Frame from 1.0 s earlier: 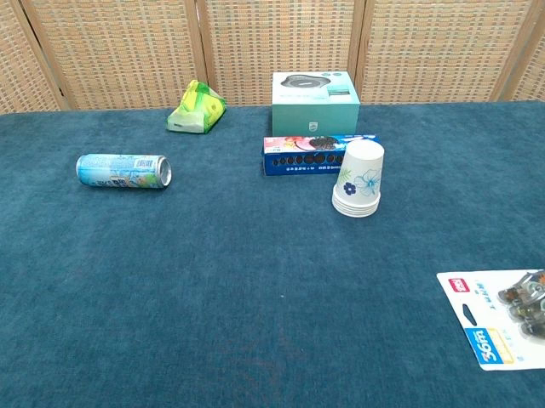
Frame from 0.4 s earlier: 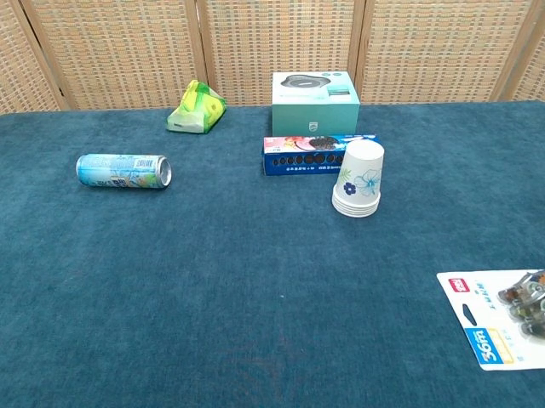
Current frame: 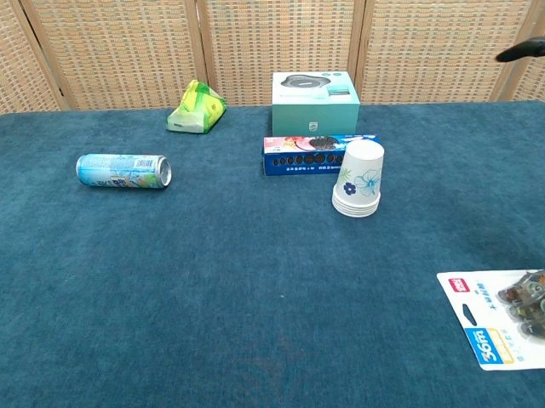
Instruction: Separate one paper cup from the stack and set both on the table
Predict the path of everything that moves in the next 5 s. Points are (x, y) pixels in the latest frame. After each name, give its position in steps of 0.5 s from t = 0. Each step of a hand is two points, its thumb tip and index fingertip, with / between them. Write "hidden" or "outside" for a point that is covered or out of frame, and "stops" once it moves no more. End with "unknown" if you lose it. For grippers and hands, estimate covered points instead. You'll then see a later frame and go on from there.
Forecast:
single floral paper cup: (359, 174) (359, 174) (360, 174) (363, 174) (356, 160) (328, 143) (290, 144) (282, 104) (294, 104) (304, 109) (310, 112)
stack of floral paper cups: (359, 181) (359, 181) (359, 181) (361, 181) (352, 168) (321, 150) (279, 149) (272, 107) (284, 108) (294, 113) (299, 115)
left robot hand: outside outside outside outside outside outside (112, 137)/(147, 5) (198, 143)/(227, 69) (238, 127)/(252, 75) (249, 107)/(257, 70) (256, 107)/(266, 80)
right robot hand: (543, 127)/(497, 59) (416, 169)/(371, 100) (368, 185)/(337, 136) (361, 183)/(346, 154) (354, 166)/(342, 139) (328, 138)/(325, 113) (287, 129)/(295, 109) (282, 82)/(296, 74) (294, 82)/(307, 74) (304, 89)/(316, 80) (309, 93)/(322, 83)

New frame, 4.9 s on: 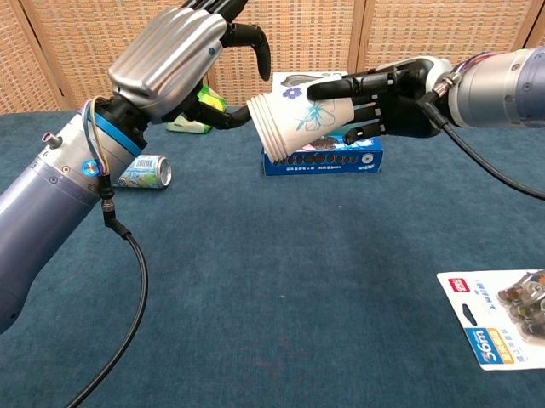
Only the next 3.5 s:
single floral paper cup: (309, 112) (313, 112) (318, 112) (351, 93) (388, 102) (430, 145) (445, 174) (445, 184)
stack of floral paper cups: (299, 116) (303, 115) (308, 115) (263, 107) (210, 111) (145, 156) (118, 193) (127, 199)
left robot hand: (255, 108)/(266, 79) (260, 101)/(266, 87) (266, 101)/(271, 88) (224, 90)/(229, 76) (176, 91)/(182, 79) (120, 131)/(128, 123) (103, 162)/(127, 141) (89, 148)/(124, 93)
right robot hand: (308, 93)/(321, 83) (313, 93)/(326, 83) (318, 90)/(331, 82) (351, 74)/(363, 65) (387, 89)/(392, 73) (427, 146)/(421, 121) (458, 183)/(421, 127) (498, 178)/(444, 92)

